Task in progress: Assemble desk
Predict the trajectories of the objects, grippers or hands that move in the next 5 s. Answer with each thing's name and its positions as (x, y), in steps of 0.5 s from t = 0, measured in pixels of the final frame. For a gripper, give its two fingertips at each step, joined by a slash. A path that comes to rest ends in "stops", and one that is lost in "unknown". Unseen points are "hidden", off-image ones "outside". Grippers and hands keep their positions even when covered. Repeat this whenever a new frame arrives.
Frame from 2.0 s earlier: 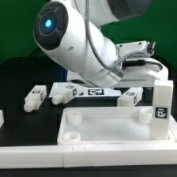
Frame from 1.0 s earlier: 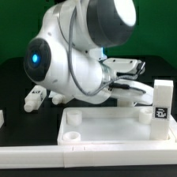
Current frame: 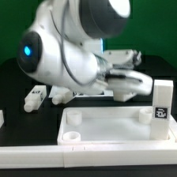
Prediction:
white square desk leg: (126, 92) (127, 76) (110, 70) (91, 77) (80, 82) (66, 91) (70, 95) (69, 98) (68, 102) (70, 105) (71, 108)
gripper: (120, 91)/(130, 92) (116, 74)/(127, 73) (92, 61)/(105, 57) (83, 67)/(97, 63) (71, 68)/(87, 66) (57, 76)/(74, 75) (61, 82)/(78, 81) (61, 83)/(78, 82) (59, 87)/(75, 87) (60, 88)/(76, 88) (63, 94)/(79, 93)

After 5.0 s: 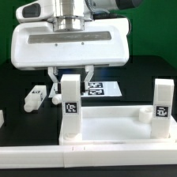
white square desk leg: (71, 108) (68, 110) (67, 110) (68, 110) (69, 110) (70, 110) (72, 111) (72, 111) (72, 111) stops
white square desk leg: (163, 111) (159, 111) (158, 111) (161, 111) (163, 111) stops
white desk top: (117, 128) (114, 128) (113, 128) (115, 128) (117, 128) stops
gripper: (63, 94)/(79, 93) (60, 96)/(76, 96) (56, 91)/(94, 85) (54, 93)/(91, 88) (62, 92)/(78, 91) (69, 92)/(77, 95) (72, 90)/(83, 97) (62, 93)/(95, 94) (49, 97)/(87, 92) (61, 96)/(78, 95) (55, 95)/(66, 97)

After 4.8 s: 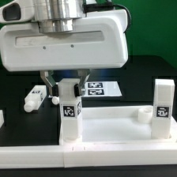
gripper: (59, 96)/(75, 96) (56, 95)/(66, 97) (62, 93)/(61, 97) (60, 93)/(80, 97) (55, 95)/(90, 95) (63, 96)/(79, 95) (72, 94)/(78, 98) (71, 95)/(74, 100) (59, 96)/(84, 99) (53, 98)/(89, 96) (63, 97)/(77, 98)

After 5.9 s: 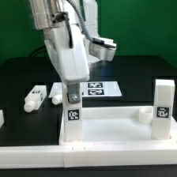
gripper: (70, 96)/(73, 101) (59, 97)/(88, 99) (55, 98)/(92, 96) (64, 97)/(81, 98) (64, 96)/(74, 99) (74, 94)/(72, 100) (75, 94)/(70, 101) (99, 62)/(97, 69) (104, 64)/(103, 72) (112, 78)/(114, 87) (109, 86)/(111, 96)

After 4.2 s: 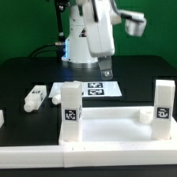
white square desk leg: (72, 114) (72, 114) (72, 114) (72, 112) (72, 109) (72, 93) (134, 91) (171, 80) (165, 75) (152, 74) (131, 69)
white square desk leg: (163, 112) (163, 112) (163, 112) (162, 110) (161, 106) (163, 82) (174, 69) (151, 62) hidden hidden (53, 61)
white desk top: (117, 129) (117, 129) (117, 129) (117, 127) (116, 123) (115, 108) (133, 105) (135, 104) (124, 101) (108, 101) (92, 103)
gripper: (107, 72)/(108, 80) (112, 78)/(115, 87) (109, 99)/(111, 110) (116, 107)/(119, 118) (117, 112)/(117, 113) (112, 96)/(113, 97) (112, 91)/(114, 91) (91, 98)/(93, 98) (87, 100)/(89, 100) (78, 108)/(79, 107) (82, 119)/(82, 117)

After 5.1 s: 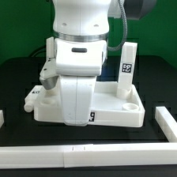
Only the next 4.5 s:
white square desk leg: (127, 68) (122, 71) (133, 80) (144, 84) (150, 86) (150, 89) (146, 90) stops
white square desk leg: (53, 61) (47, 65) (56, 75) (66, 77) (74, 79) (74, 86) (71, 92) (70, 93) stops
white desk top: (89, 103) (86, 105) (97, 116) (106, 120) (113, 123) (116, 126) (115, 128) stops
gripper: (79, 119)/(79, 118) (79, 124)/(79, 123) (85, 135)/(85, 133) (94, 139)/(95, 137) (104, 142)/(104, 140) (107, 144)/(106, 142) (106, 148)/(105, 136) (91, 128)/(99, 110) (59, 112)/(83, 96) (32, 89)/(66, 79)

